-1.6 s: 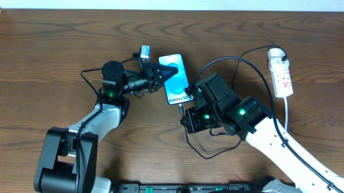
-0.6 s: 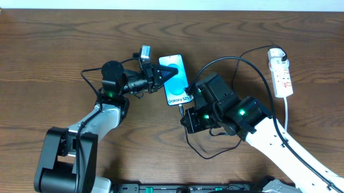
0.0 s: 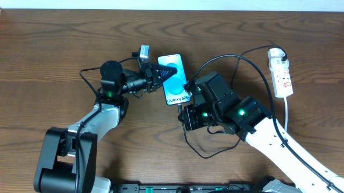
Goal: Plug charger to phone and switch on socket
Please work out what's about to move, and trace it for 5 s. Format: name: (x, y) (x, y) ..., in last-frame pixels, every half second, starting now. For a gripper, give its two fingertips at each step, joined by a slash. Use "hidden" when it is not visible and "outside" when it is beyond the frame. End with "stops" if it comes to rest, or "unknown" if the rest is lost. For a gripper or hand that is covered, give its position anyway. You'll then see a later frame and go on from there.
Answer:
Galaxy smartphone with blue screen: (174, 79) (172, 75) (170, 71) (172, 74) (175, 75) (195, 77) (197, 84) (194, 86) (193, 86) (192, 87) (190, 88)
black charging cable: (228, 106) (227, 104) (227, 103) (228, 104) (230, 105) (237, 106) (236, 108) stops
robot's left gripper: (177, 70)/(177, 70) (175, 68)/(175, 68) (172, 64)/(172, 63) (175, 67)/(175, 67) (180, 70)/(180, 70) (199, 73)/(199, 73) (201, 81)/(201, 81) (198, 84)/(199, 84) (196, 84)/(197, 84) (193, 86)/(199, 84) (190, 89)/(197, 87)
robot's right gripper: (180, 118)/(180, 118) (180, 113)/(180, 113) (177, 106)/(177, 106) (178, 106)/(182, 105) (212, 93)/(242, 87) (246, 96)/(282, 95) (247, 95)/(283, 95) (241, 91)/(277, 90) (236, 86)/(272, 85) stops

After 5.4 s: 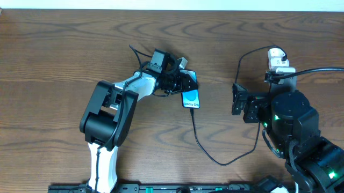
robot's left gripper: (189, 89)/(197, 87) (188, 88)/(197, 88) (184, 86)/(194, 86) (175, 83)/(186, 83) (145, 62)/(161, 63) (98, 70)/(132, 72) (90, 89)/(125, 91) (67, 100)/(104, 96) (44, 129)/(87, 126) (37, 153)/(81, 150) (55, 179)/(94, 176)
robot's right gripper: (235, 85)/(270, 84) (234, 85)/(270, 84) (231, 84)/(266, 83) (231, 85)/(266, 84) (225, 85)/(259, 84) (224, 86)/(232, 87) (262, 85)/(262, 85) (288, 89)/(288, 89) (297, 74)/(297, 74) (292, 72)/(292, 72) (292, 68)/(292, 68)

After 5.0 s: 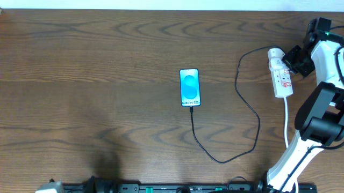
robot's left gripper: (55, 179)/(94, 176) (51, 192)/(90, 188) (47, 189)/(87, 184) (50, 192)/(88, 186) stops
robot's right gripper: (292, 68)/(292, 68) (291, 68)/(291, 68) (292, 69)/(292, 69) (292, 71)/(292, 71) (288, 66)/(288, 66) (292, 65)/(292, 65) (305, 64)/(305, 64) (294, 67)/(294, 67) (289, 69)/(289, 69) (288, 69)/(288, 69) (286, 70)/(286, 70)

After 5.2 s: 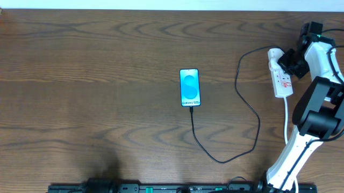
robot's right gripper: (286, 71)/(286, 71) (287, 70)/(287, 70) (300, 64)/(300, 64) (291, 69)/(291, 69) (289, 69)/(289, 69) (288, 69)/(288, 69) (288, 69)/(288, 69) (287, 69)/(287, 69) (286, 71)/(286, 71) (315, 59)/(315, 59) (309, 49)/(317, 53)

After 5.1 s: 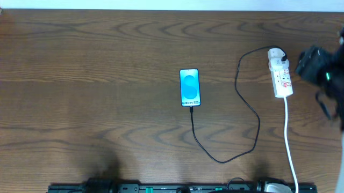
robot's left gripper: (50, 192)/(88, 186) (50, 192)/(88, 186) (50, 192)/(88, 186) (50, 192)/(88, 186) (50, 192)/(88, 186) (50, 192)/(88, 186) (50, 192)/(88, 186) (50, 192)/(88, 186) (50, 192)/(88, 186) (50, 190)/(89, 184) (53, 166)/(90, 157)
robot's right gripper: (301, 55)/(329, 68) (296, 111)/(333, 127) (285, 118)/(322, 130) (270, 110)/(303, 115) (254, 109)/(284, 107) (252, 106)/(281, 106) (259, 108)/(288, 111) stops

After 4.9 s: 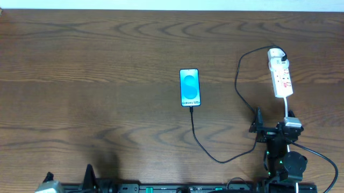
robot's left gripper: (53, 171)/(90, 163) (62, 143)/(96, 135) (77, 122)/(107, 116) (81, 112)/(110, 108) stops
robot's right gripper: (259, 108)/(288, 111) (259, 108)/(288, 111) (259, 108)/(288, 111) (259, 108)/(288, 111) (259, 108)/(288, 111) (259, 108)/(288, 111) (259, 108)/(288, 111) (259, 108)/(288, 111) (248, 110)/(277, 109) stops

